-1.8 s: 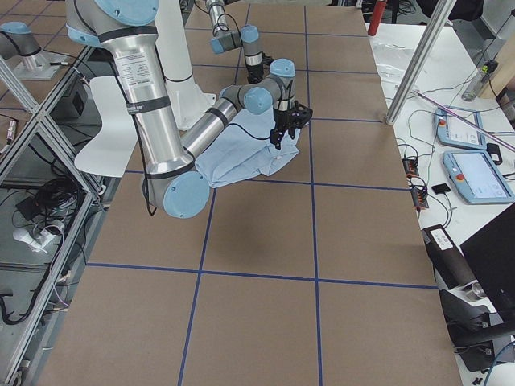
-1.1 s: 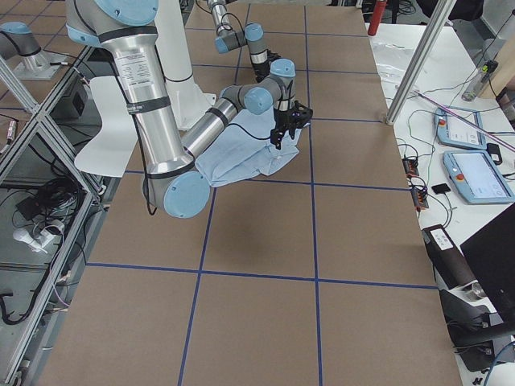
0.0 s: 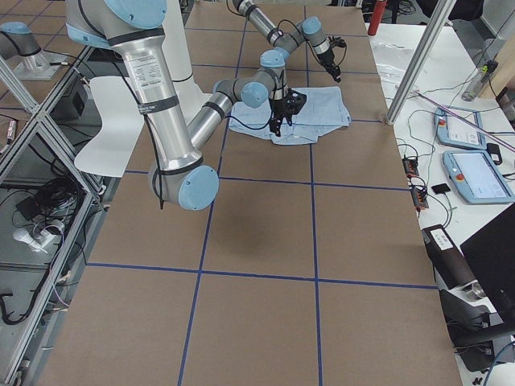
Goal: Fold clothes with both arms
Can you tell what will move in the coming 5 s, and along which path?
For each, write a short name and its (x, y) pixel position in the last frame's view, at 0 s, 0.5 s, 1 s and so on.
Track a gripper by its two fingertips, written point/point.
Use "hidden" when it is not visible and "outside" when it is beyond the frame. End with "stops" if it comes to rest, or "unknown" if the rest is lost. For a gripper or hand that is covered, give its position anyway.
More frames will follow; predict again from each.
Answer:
robot's left gripper: (336, 83)/(336, 83) (329, 73)/(334, 76) (316, 64)/(320, 66) (314, 63)/(318, 65) (314, 63)/(317, 65) (313, 63)/(317, 65) (313, 61)/(317, 63) stops
robot's right gripper: (289, 124)/(279, 138) (272, 111)/(266, 125) (255, 109)/(256, 121) (251, 112)/(257, 121) (246, 116)/(253, 124) (246, 123)/(254, 130) (246, 134)/(255, 141) (245, 137)/(253, 144) (245, 123)/(244, 135) (241, 116)/(229, 127) (241, 121)/(228, 128)

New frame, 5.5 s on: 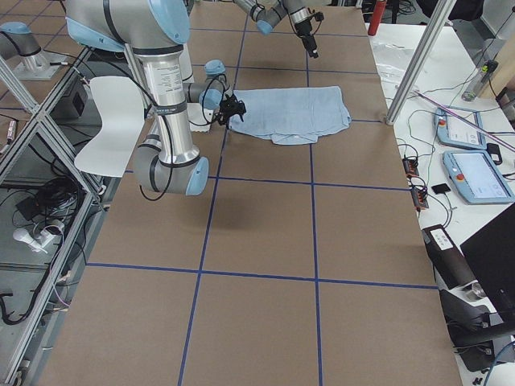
robot's left gripper: (312, 58)/(316, 59) (312, 57)/(316, 58) (312, 57)/(316, 58) (312, 56)/(316, 57) (311, 55)/(315, 56) (300, 64)/(306, 63) (257, 79)/(266, 80) (234, 89)/(243, 90) (230, 91)/(238, 92) (235, 92)/(236, 93) (235, 86)/(235, 86)
robot's right gripper: (242, 121)/(228, 129) (241, 123)/(228, 130) (240, 123)/(228, 129) (237, 125)/(231, 128) (235, 125)/(235, 125) (234, 123)/(234, 123) stops

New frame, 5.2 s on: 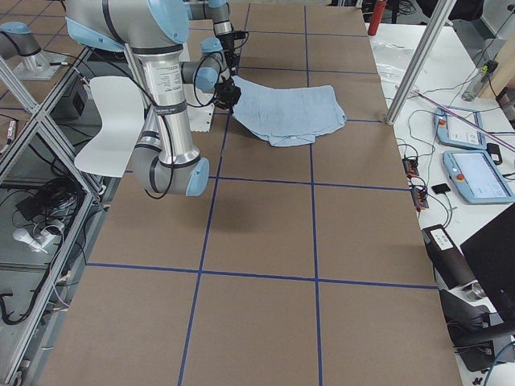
light blue shirt: (288, 112) (293, 112) (297, 112) (302, 111) (307, 112) stops
robot's left gripper: (234, 79)/(234, 79) (243, 66)/(243, 66) (269, 63)/(269, 63) (294, 67)/(294, 67) (317, 72)/(317, 72) (326, 76)/(326, 76) (327, 79)/(331, 79) (328, 73)/(335, 74) (317, 62)/(320, 65) (314, 36)/(310, 42) (306, 15)/(300, 21)
robot's right gripper: (232, 115)/(232, 115) (246, 103)/(245, 103) (278, 98)/(278, 98) (306, 100)/(306, 100) (326, 102)/(326, 102) (334, 107)/(334, 107) (340, 108)/(339, 109) (356, 101)/(346, 111) (360, 122)/(351, 137) (358, 159)/(356, 177) (340, 188)/(344, 210)

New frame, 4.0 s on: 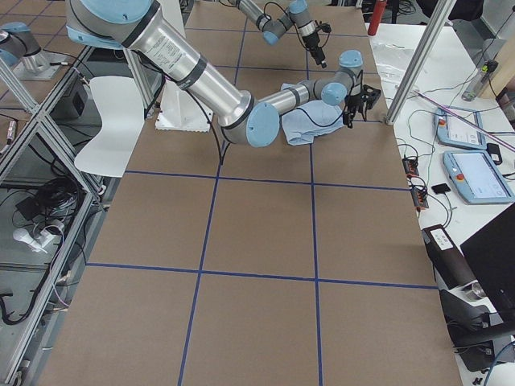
robot's left gripper: (317, 62)/(320, 66) (314, 37)/(311, 43) (306, 15)/(301, 22) (301, 6)/(295, 13) outside outside outside outside outside outside outside
robot's right gripper: (360, 121)/(351, 135) (358, 157)/(356, 175) (341, 186)/(345, 208) (312, 215)/(318, 239) (297, 219)/(302, 244) (291, 229)/(294, 254) (295, 232)/(298, 258) (304, 228)/(309, 253) (299, 235)/(302, 260) (289, 239)/(290, 266) (289, 236)/(290, 263)

